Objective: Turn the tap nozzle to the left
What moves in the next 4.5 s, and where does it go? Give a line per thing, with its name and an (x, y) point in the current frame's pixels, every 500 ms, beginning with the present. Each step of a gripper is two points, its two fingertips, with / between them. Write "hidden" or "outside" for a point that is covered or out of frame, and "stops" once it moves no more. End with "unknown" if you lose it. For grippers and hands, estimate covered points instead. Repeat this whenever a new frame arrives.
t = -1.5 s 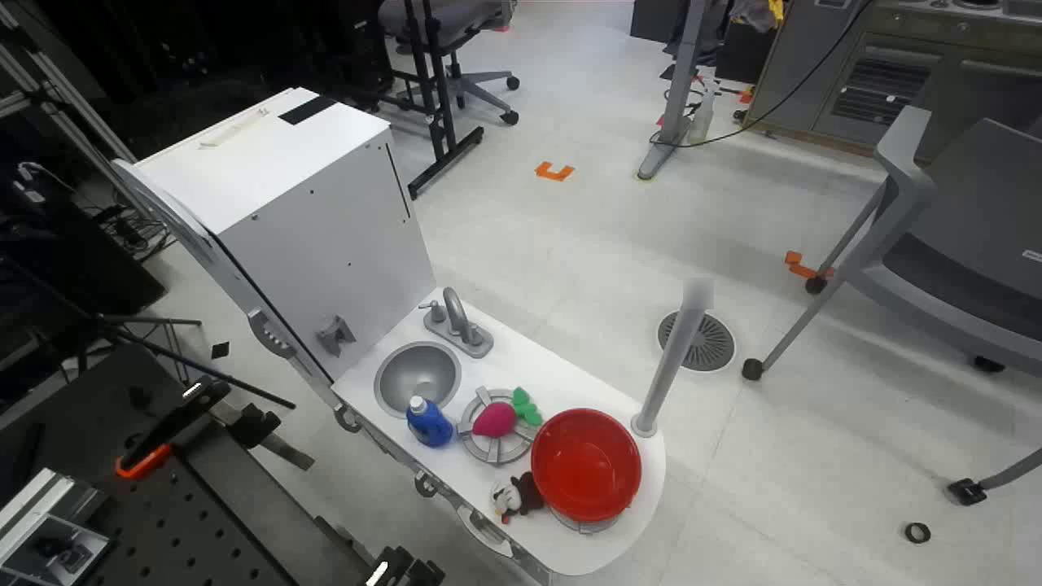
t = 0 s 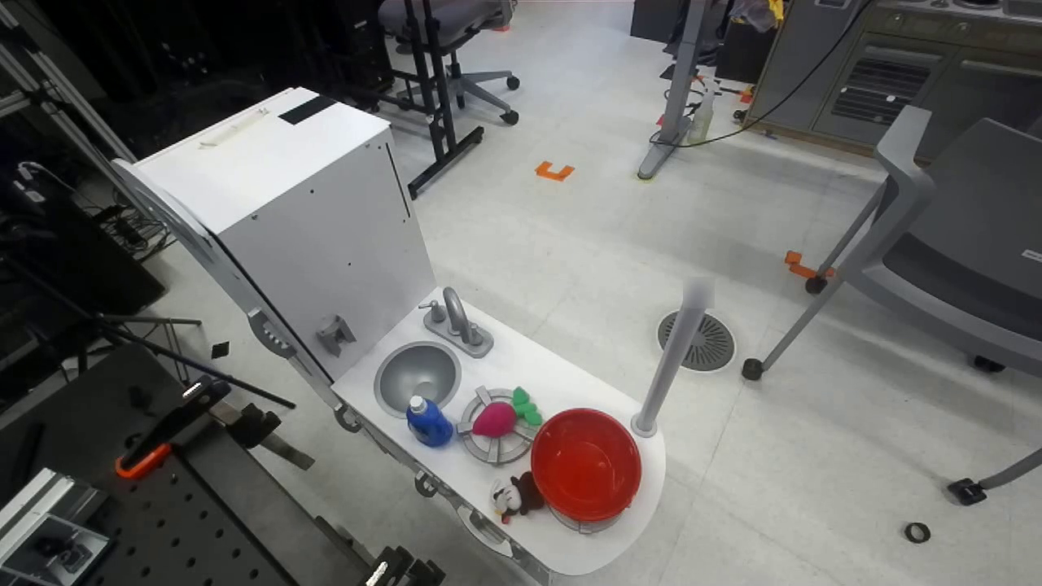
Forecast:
black robot gripper: outside outside (345, 368)/(333, 373) (403, 352)/(392, 357) (461, 337)/(452, 342) (479, 328)/(471, 333) (463, 323)/(455, 328) (442, 327)/(434, 332) (433, 337)/(425, 341) (418, 360)/(409, 365)

